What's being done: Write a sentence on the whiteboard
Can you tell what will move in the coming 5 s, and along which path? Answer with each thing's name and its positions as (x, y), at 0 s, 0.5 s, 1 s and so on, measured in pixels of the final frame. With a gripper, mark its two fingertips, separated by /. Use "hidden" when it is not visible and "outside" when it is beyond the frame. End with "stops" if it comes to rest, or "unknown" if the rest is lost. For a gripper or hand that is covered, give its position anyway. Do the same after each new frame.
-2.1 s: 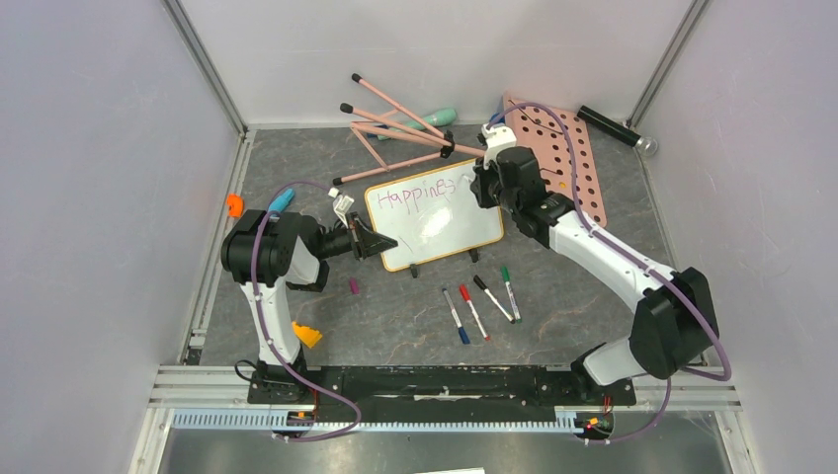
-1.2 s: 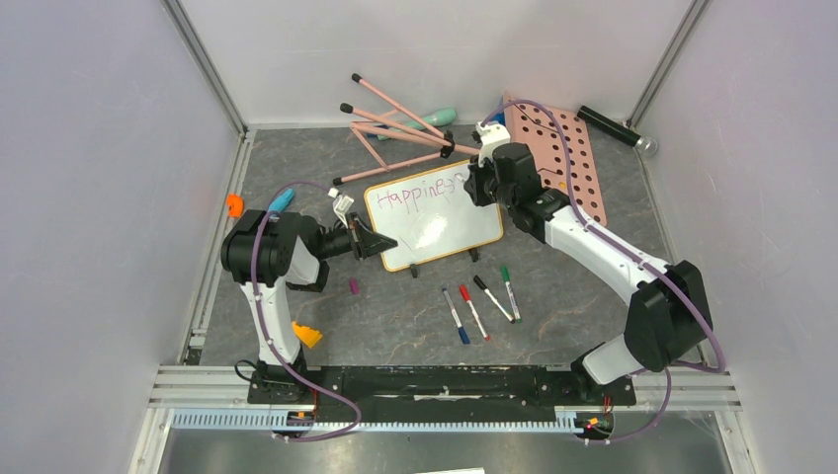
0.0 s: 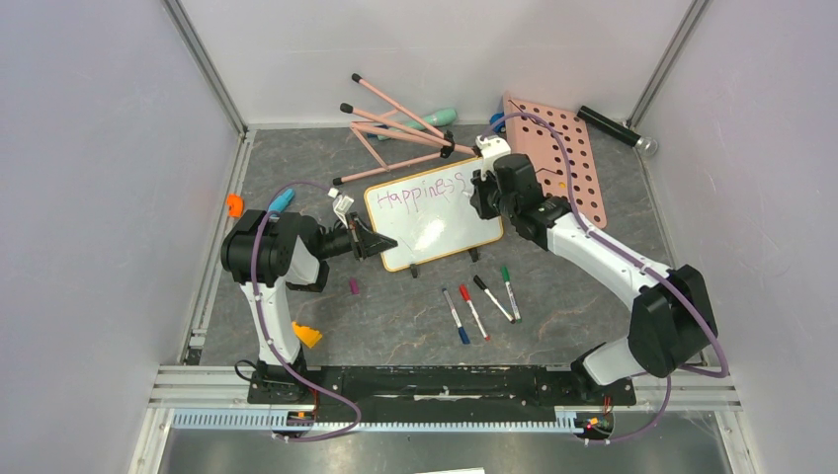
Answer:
white marker with magenta tip: (478, 195) (475, 201) (465, 212) (445, 228) (428, 228) (424, 227) (421, 227) (418, 227) (418, 230) stops
robot's right gripper: (476, 199)/(478, 198) (473, 200)/(475, 199) (460, 213)/(462, 212) (442, 226)/(444, 225) (424, 227)/(426, 226) (414, 226)/(416, 225) (412, 225)/(414, 224) (415, 227)/(417, 226) (415, 229)/(417, 228) (417, 236)/(419, 234) (420, 236)/(421, 234)

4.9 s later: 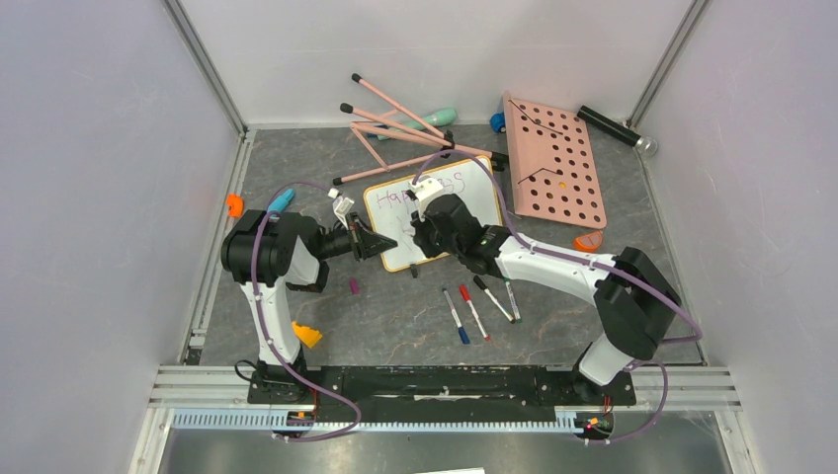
white marker with magenta tip: (420, 236) (421, 230) (423, 224) (423, 222) (423, 222) (424, 221) (428, 221) (434, 225) (447, 218) stops
robot's right gripper: (418, 237)/(420, 235) (419, 230)/(421, 228) (420, 225)/(422, 224) (422, 233)/(424, 232) (421, 231)/(423, 229) (421, 225)/(423, 224) (426, 223)/(428, 222) (431, 235)/(433, 234) (442, 218)/(444, 217) (451, 214)/(453, 213) (449, 219)/(451, 218)

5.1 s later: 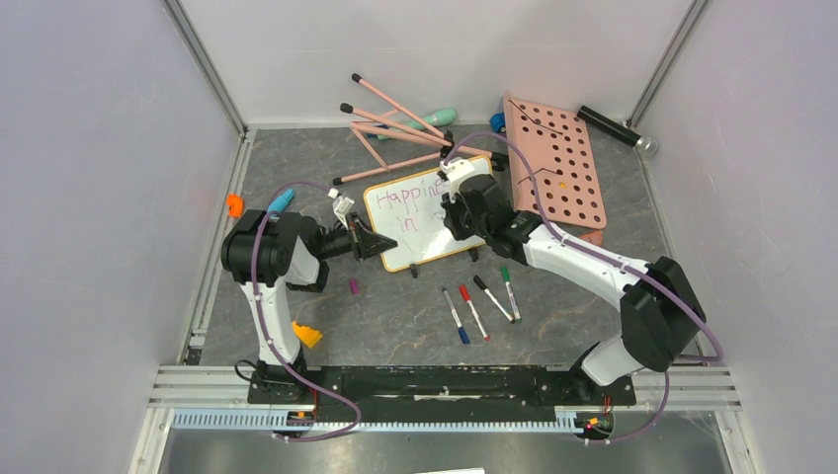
white marker with magenta tip: (452, 216) (446, 218) (449, 223) (450, 217) (449, 223) (447, 228) (463, 230) (478, 233) (480, 231) (475, 230) (468, 230)
robot's right gripper: (449, 220)/(451, 219) (442, 222)/(444, 221) (446, 230)/(448, 229) (446, 220)/(448, 219) (450, 235)/(452, 234) (440, 233)/(442, 232) (461, 224)/(463, 222) (481, 234)/(483, 233) (479, 230)/(481, 229) (474, 230)/(476, 229) (465, 229)/(467, 228)

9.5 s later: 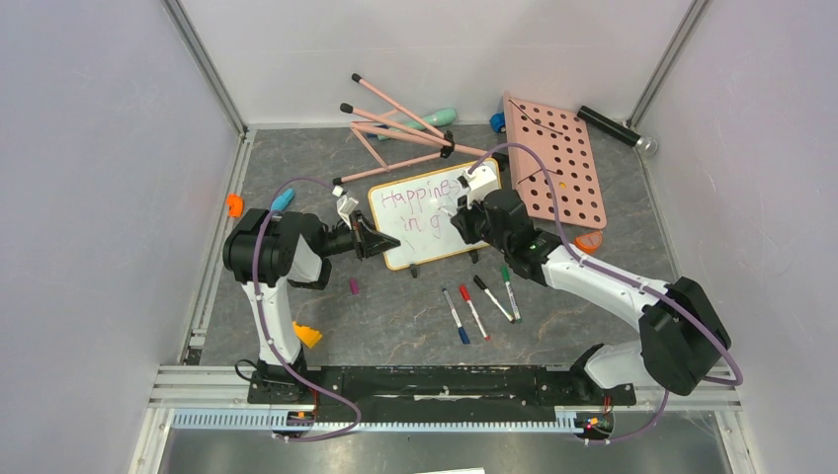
robot's right gripper: (455, 217)/(457, 216) (455, 222)/(457, 221) (455, 224)/(457, 223) (458, 235)/(459, 234) (459, 228)/(461, 227) (459, 224)/(461, 223) (462, 227)/(464, 226) (465, 229)/(467, 228) (466, 223)/(468, 222) (468, 219)/(470, 218) (467, 216)/(469, 215)

